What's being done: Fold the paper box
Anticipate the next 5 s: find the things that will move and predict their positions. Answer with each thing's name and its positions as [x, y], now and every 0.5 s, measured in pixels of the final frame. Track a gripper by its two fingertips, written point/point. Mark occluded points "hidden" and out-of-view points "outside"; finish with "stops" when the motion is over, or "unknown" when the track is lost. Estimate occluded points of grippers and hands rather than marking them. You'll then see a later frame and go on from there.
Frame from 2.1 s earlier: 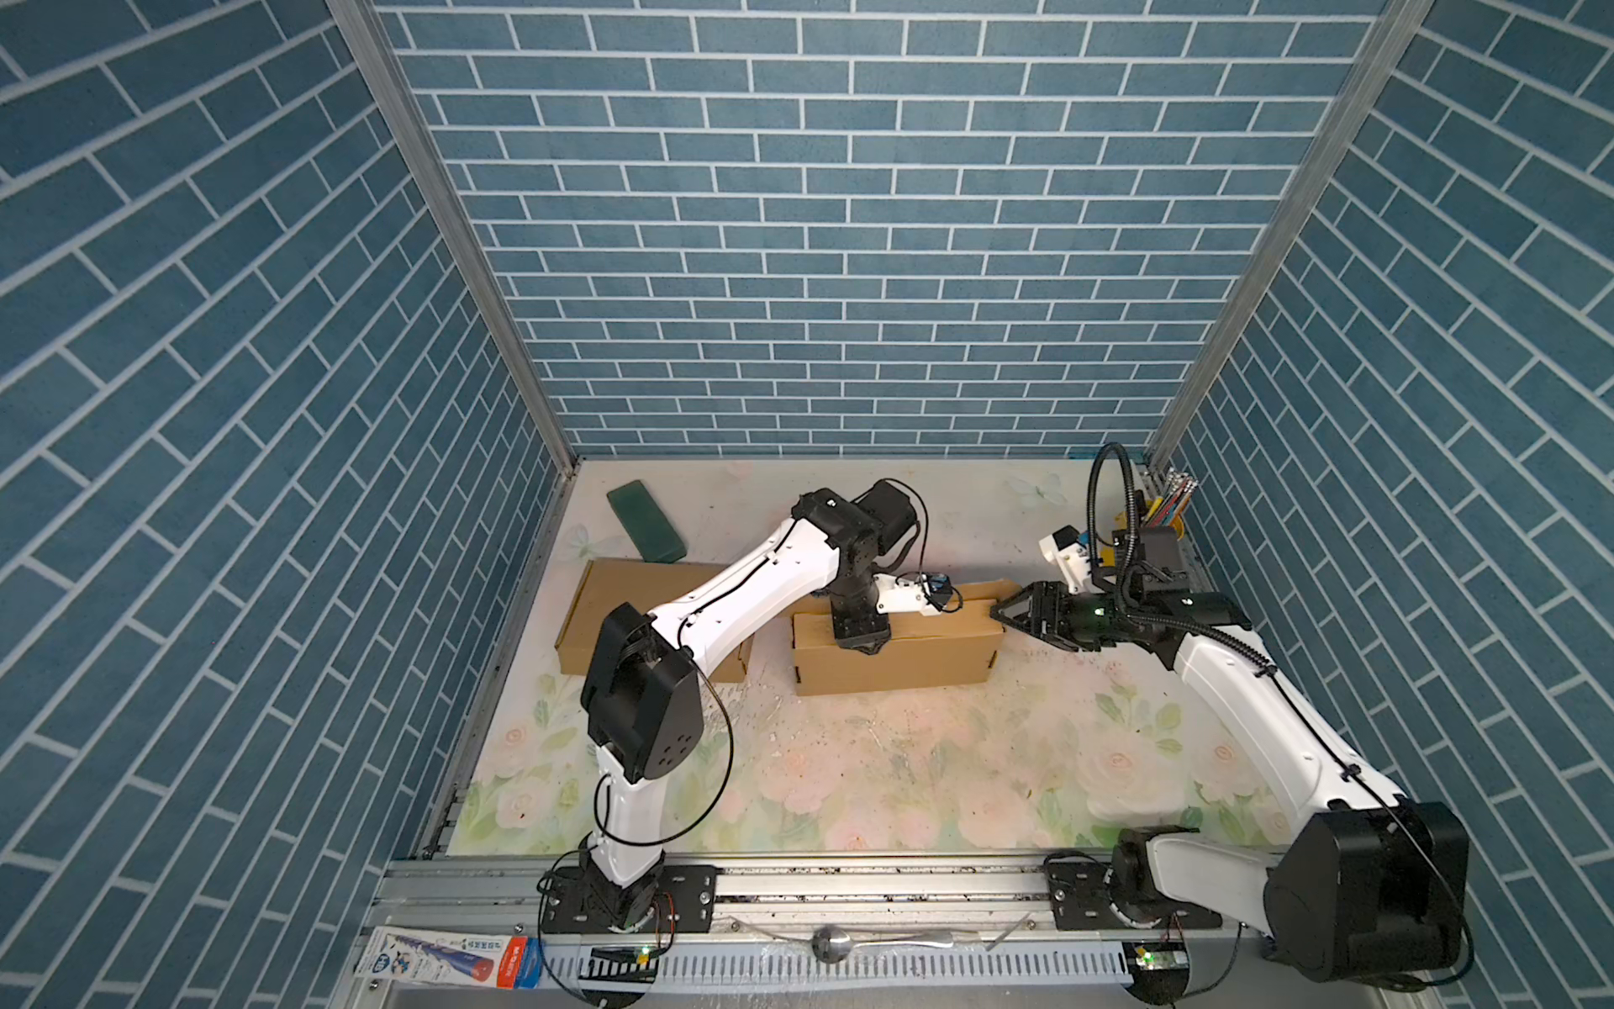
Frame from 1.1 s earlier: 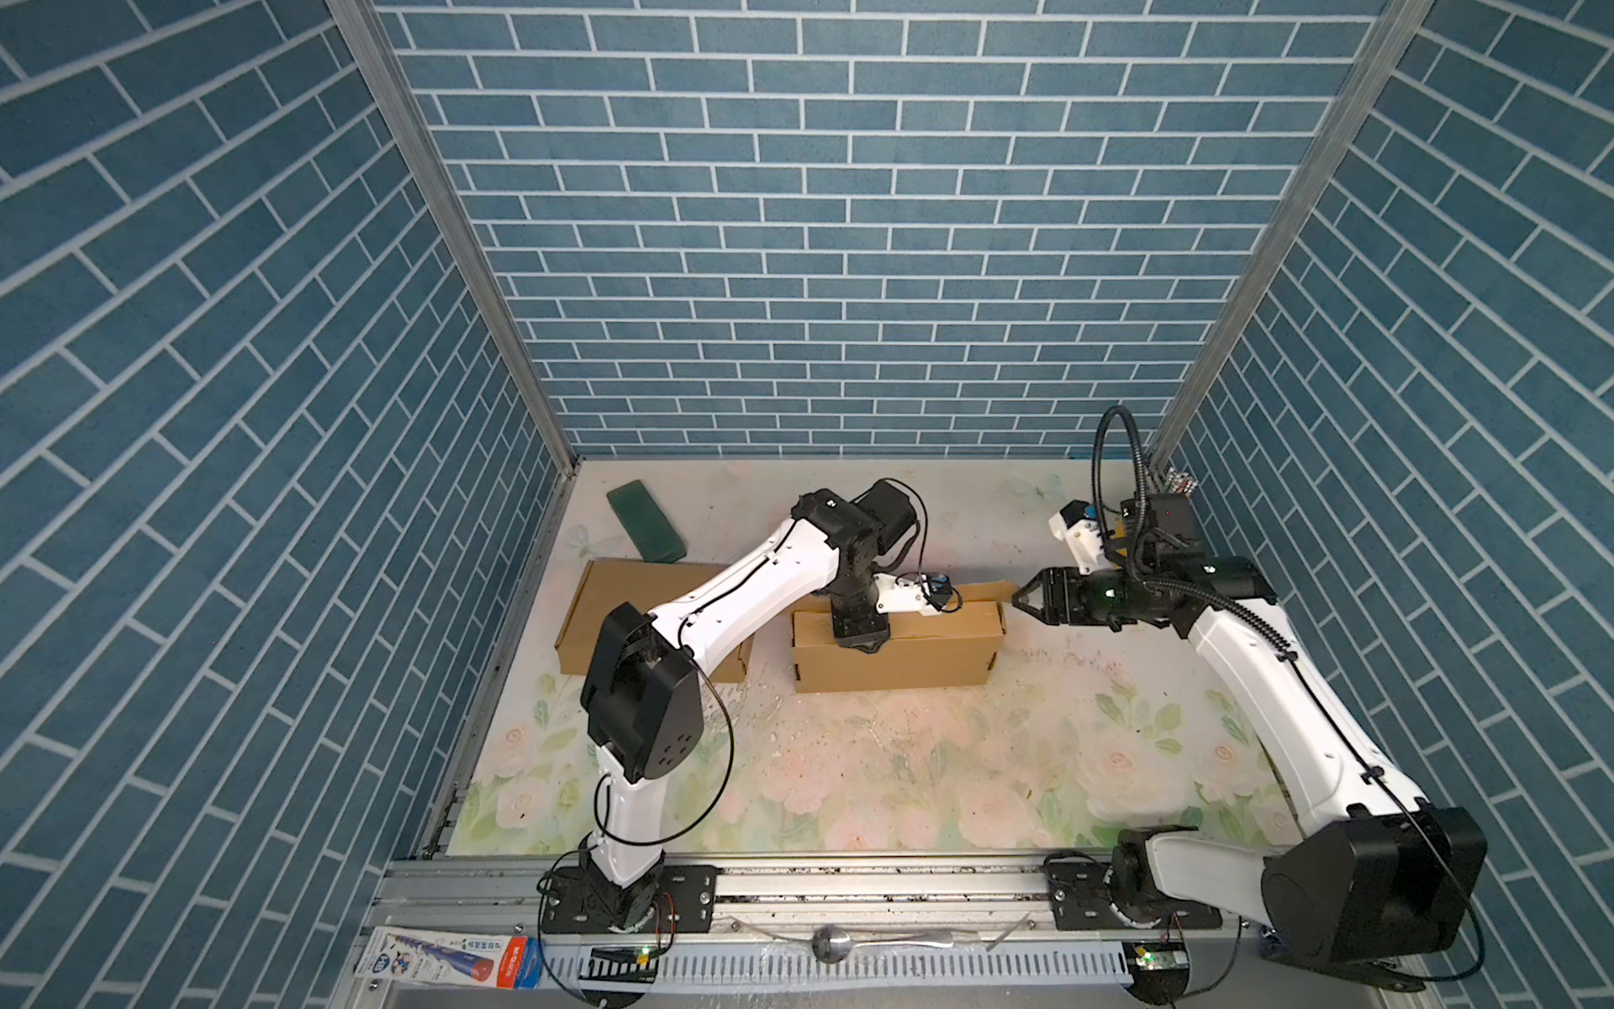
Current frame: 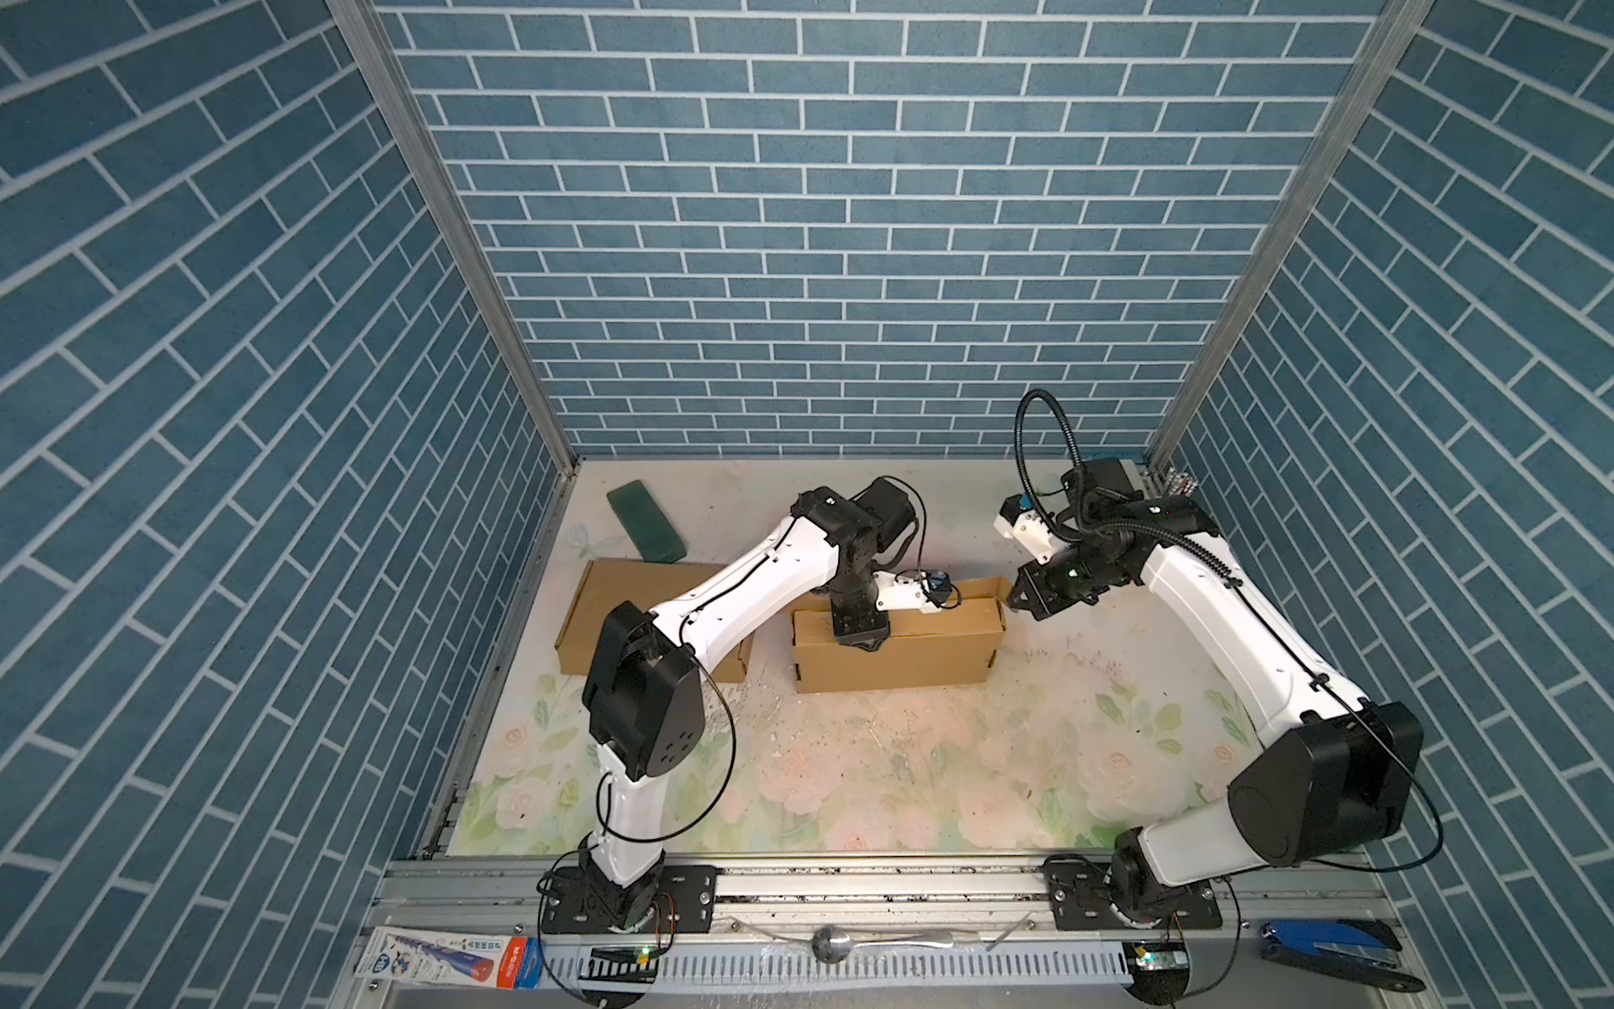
robot's left gripper: [870, 623]/[874, 650] [871, 622]/[875, 648] [871, 621]/[875, 647] [873, 621]/[877, 647] [879, 618]/[883, 644] [880, 617]/[884, 644] [880, 615]/[884, 642] [876, 598]/[882, 634] [875, 580]/[885, 621] [799, 551]/[825, 584] [787, 564]/[809, 583]

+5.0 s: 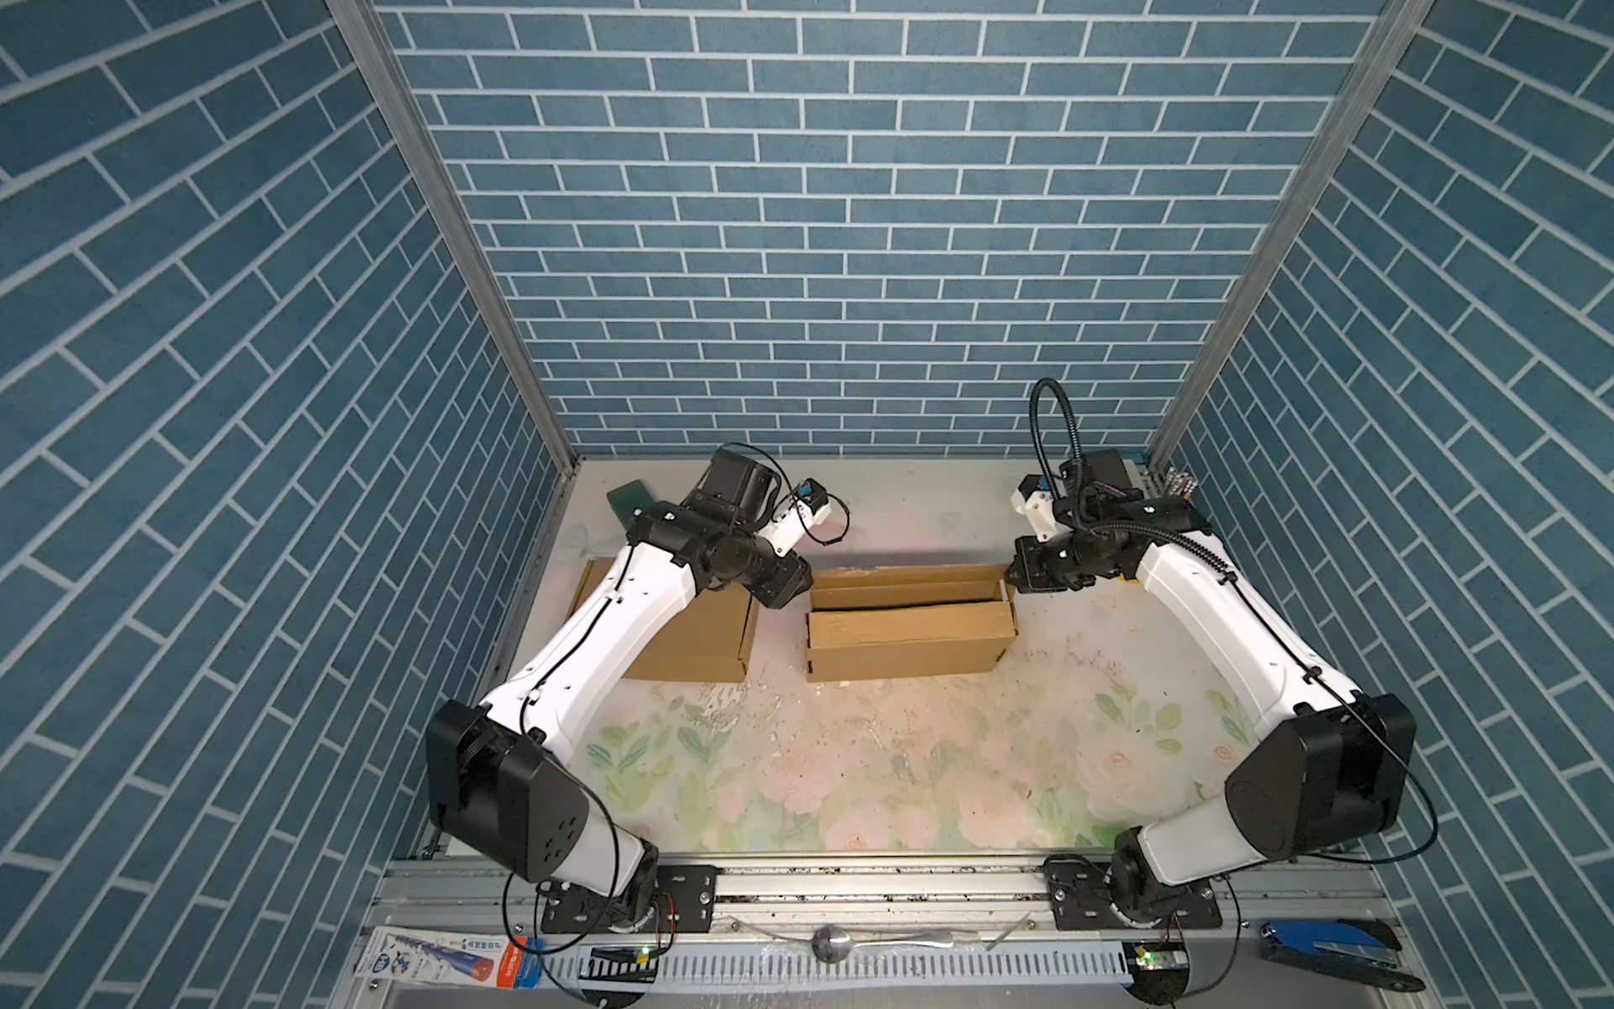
robot's left gripper: [787, 564]/[809, 583] [801, 577]/[801, 577] [809, 576]/[809, 576] stops
robot's right gripper: [1008, 578]/[1008, 578] [1007, 578]/[1008, 578] [1007, 574]/[1008, 574] [1008, 573]/[1009, 573] [1008, 572]/[1009, 572] [1002, 585]/[1030, 585] [962, 610]/[996, 554] [922, 623]/[931, 555] [909, 628]/[917, 568] [914, 658]/[919, 585] [913, 679]/[912, 611]

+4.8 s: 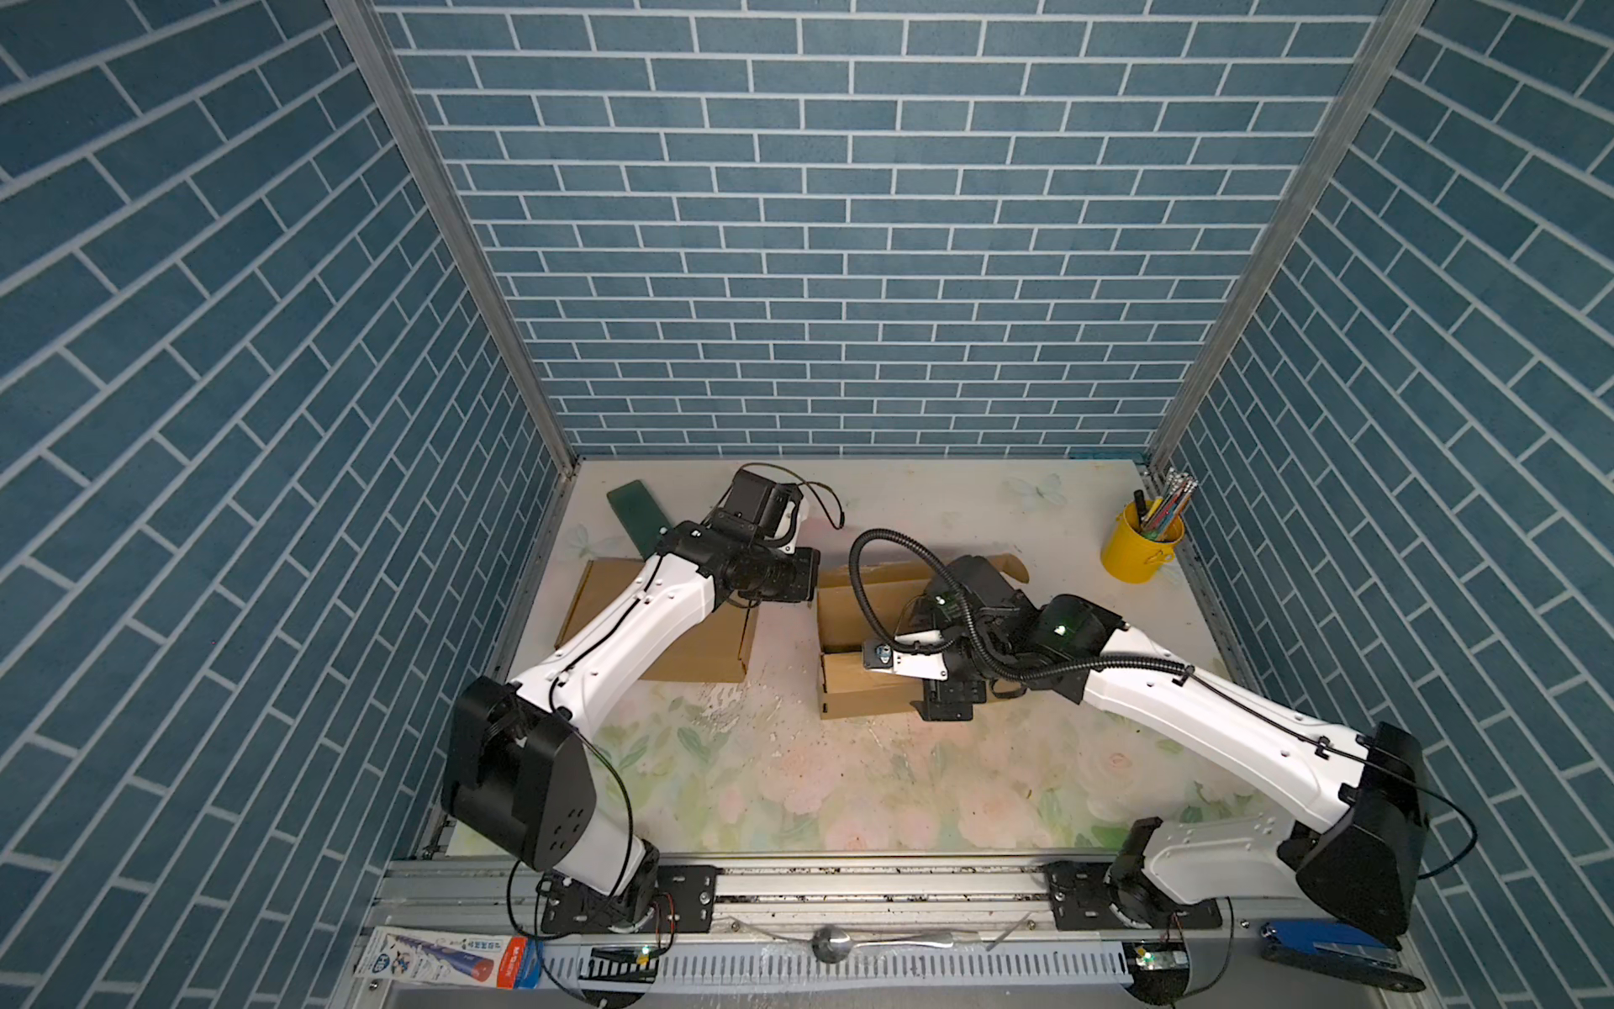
brown cardboard box: [920, 636] [923, 626] [928, 615] [938, 598] [933, 583] [933, 583] [935, 585] [934, 582] [935, 582] [940, 589] [945, 598]
robot's left gripper: [813, 583]/[813, 583] [821, 585]/[821, 585] [826, 591]/[826, 591] [842, 585]/[842, 585] [848, 589]/[848, 589] [849, 591]/[849, 591] [851, 571]/[851, 571] [852, 564]/[852, 564] [852, 560]/[852, 560] [843, 546]/[848, 548] [798, 511]/[823, 518]
robot's right gripper: [915, 699]/[912, 626] [903, 639]/[907, 574] [910, 624]/[913, 558] [914, 615]/[916, 548] [921, 600]/[921, 534] [910, 587]/[906, 523] [911, 593]/[905, 533] [922, 589]/[918, 532] [937, 594]/[937, 545] [936, 589]/[938, 560] [937, 596]/[939, 570]

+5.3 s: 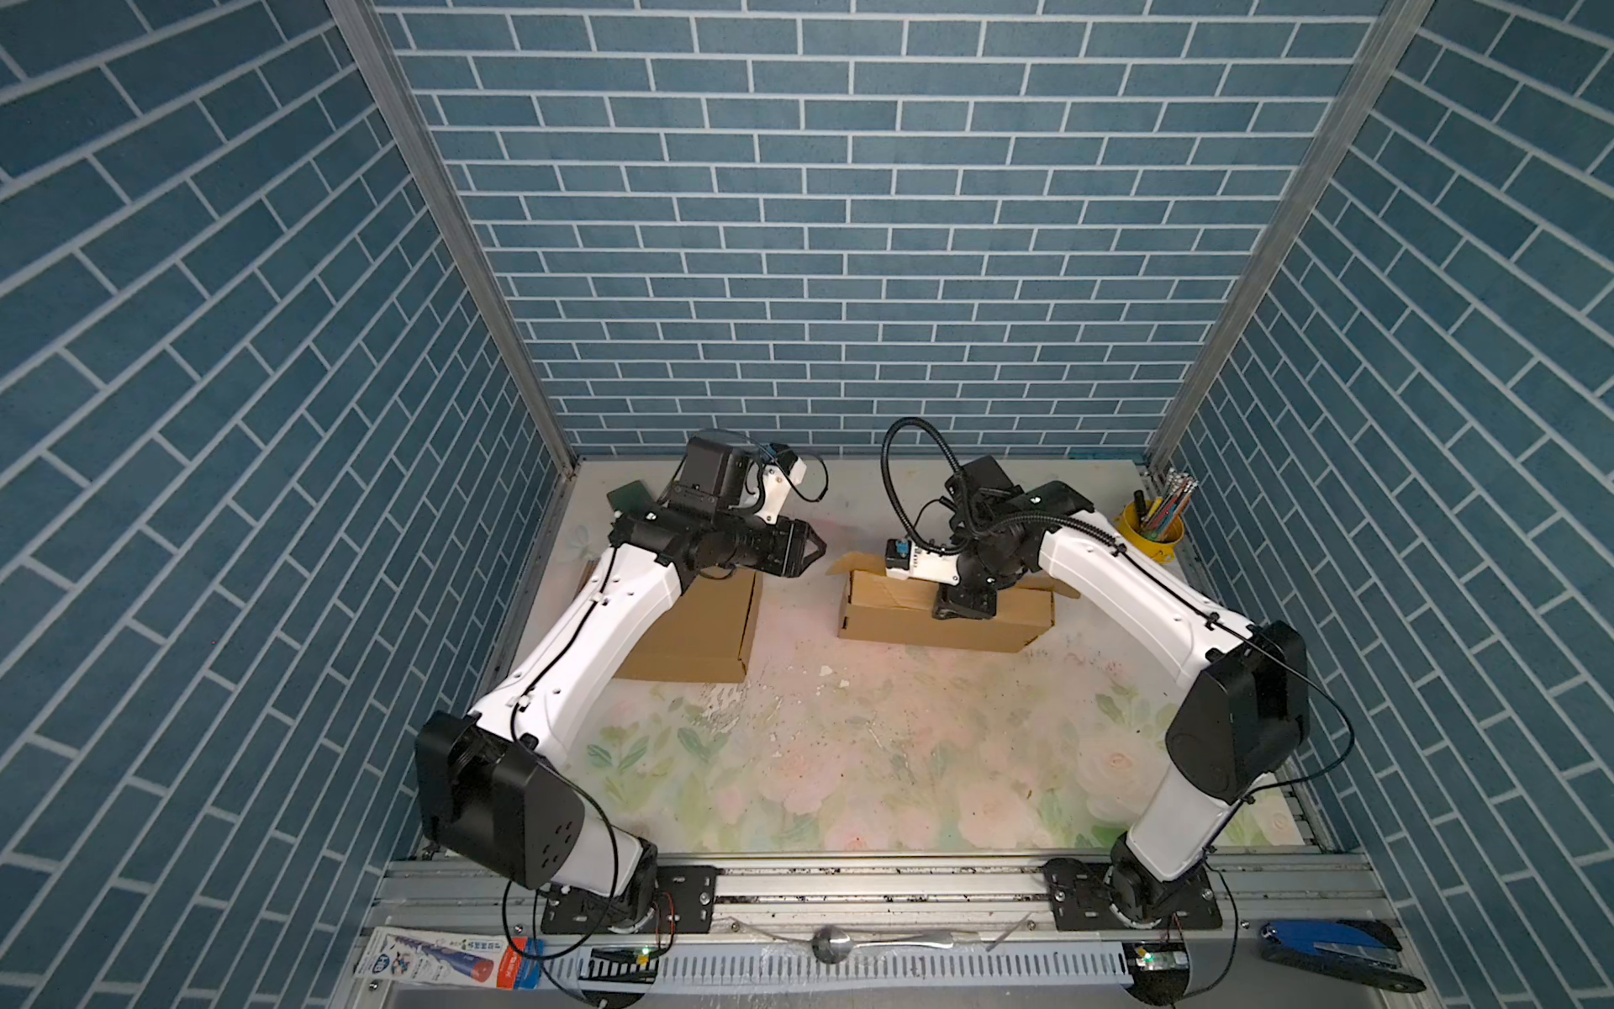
robot's left gripper: [796, 540]/[824, 547] [813, 564]/[832, 570] [832, 570]/[835, 571] [842, 571]/[842, 571] stops

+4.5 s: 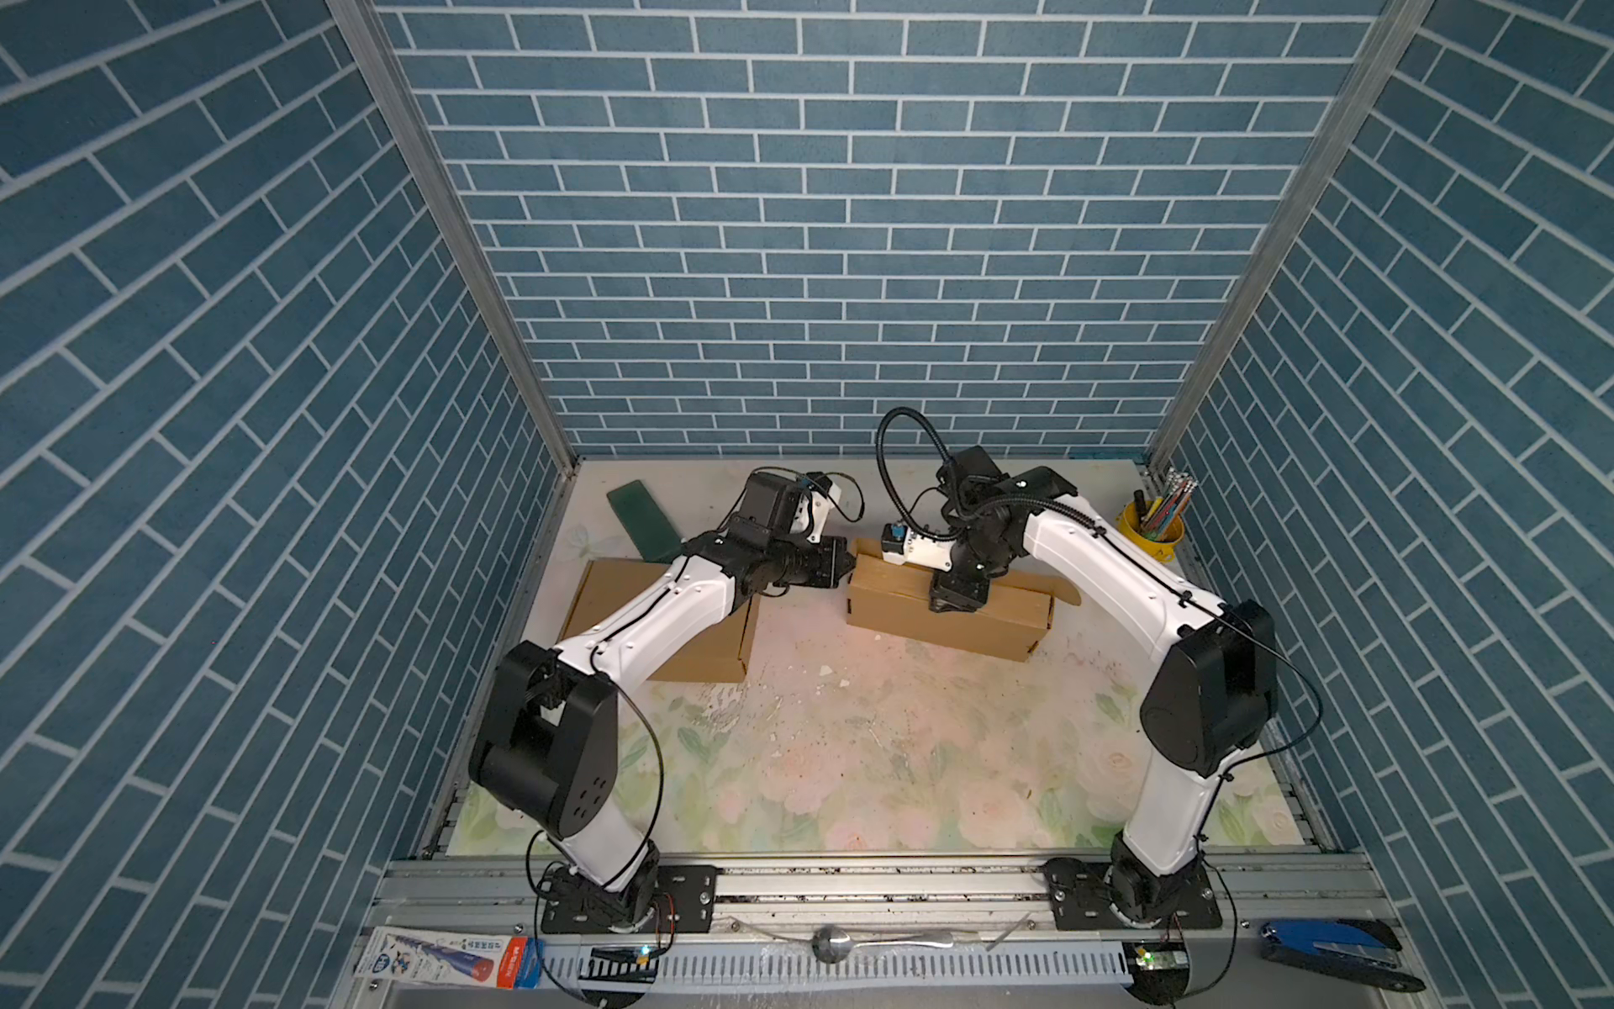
robot's right gripper: [934, 610]/[939, 581] [933, 611]/[940, 579] [934, 614]/[945, 575] [948, 562]/[972, 527] [1064, 602]/[1099, 593] [1068, 622]/[1097, 615] [1060, 612]/[1076, 608] [1060, 610]/[1061, 610] stops

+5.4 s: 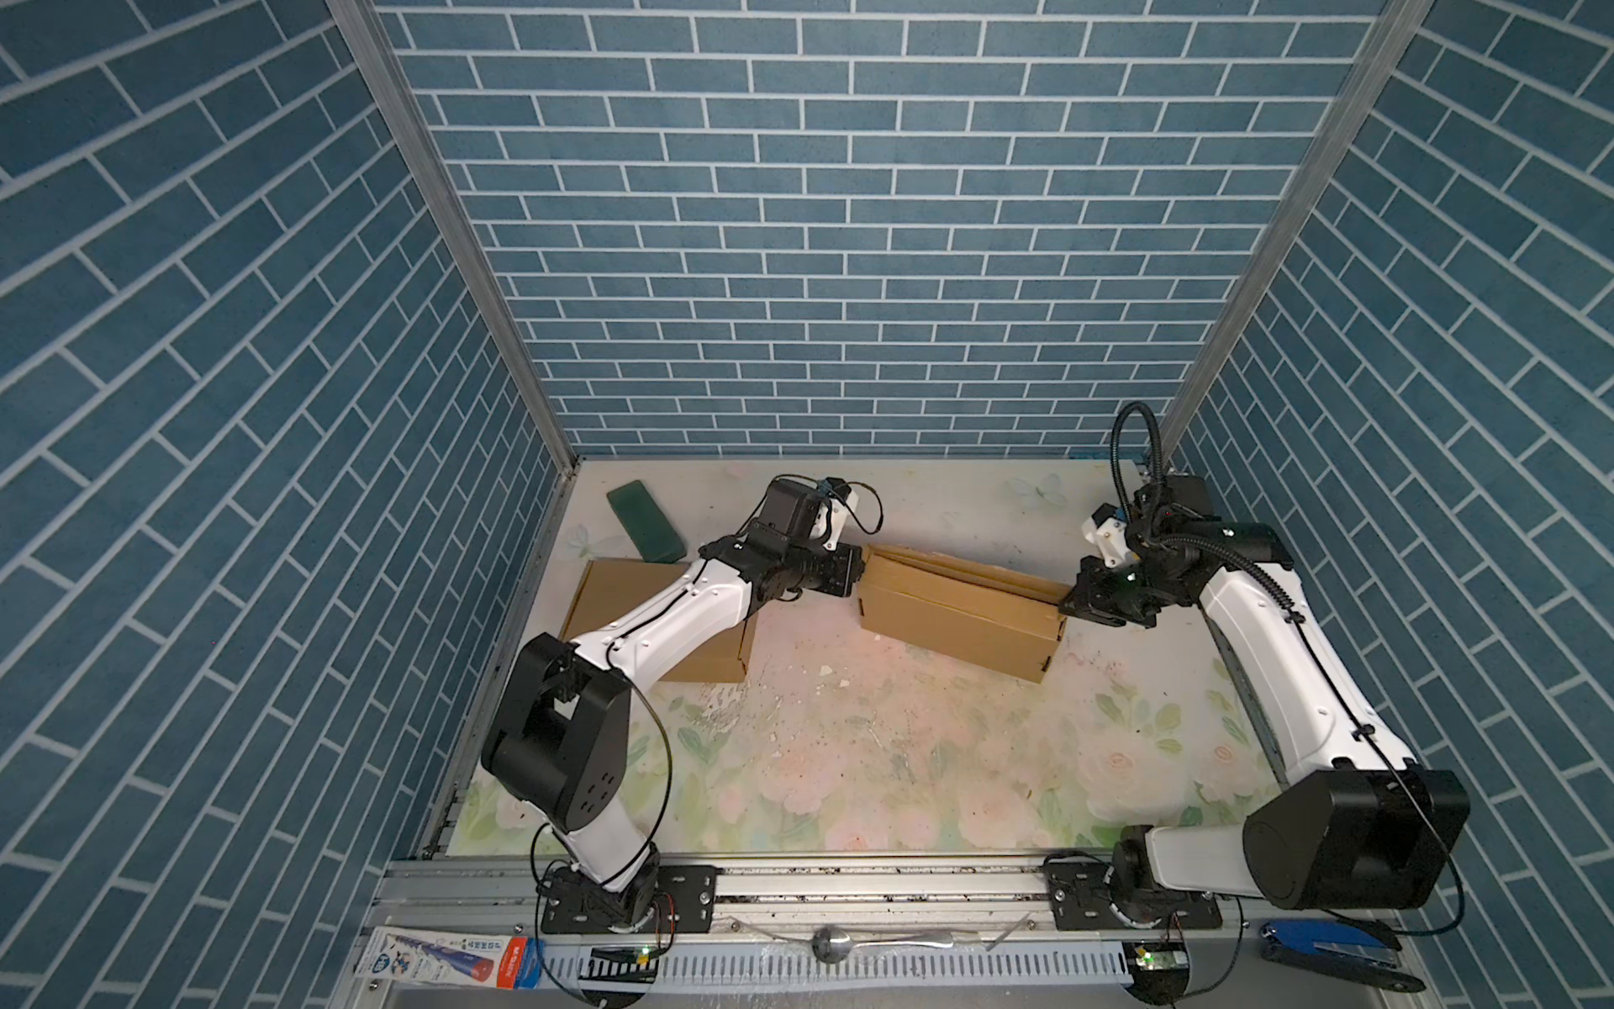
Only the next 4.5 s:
robot's left gripper: [863, 569]/[863, 569] [867, 572]/[867, 572] [868, 572]/[868, 572] [869, 571]/[869, 571] [869, 571]/[869, 571] [869, 571]/[869, 571] [869, 571]/[869, 571] [863, 573]/[874, 576] [839, 534]/[860, 531] [868, 540]/[888, 534]
robot's right gripper: [1063, 608]/[1064, 608] [1066, 623]/[1067, 623] [1070, 623]/[1071, 623] [1060, 627]/[1070, 628] [1049, 603]/[1098, 596] [985, 636]/[1013, 588] [977, 625]/[992, 586] stops

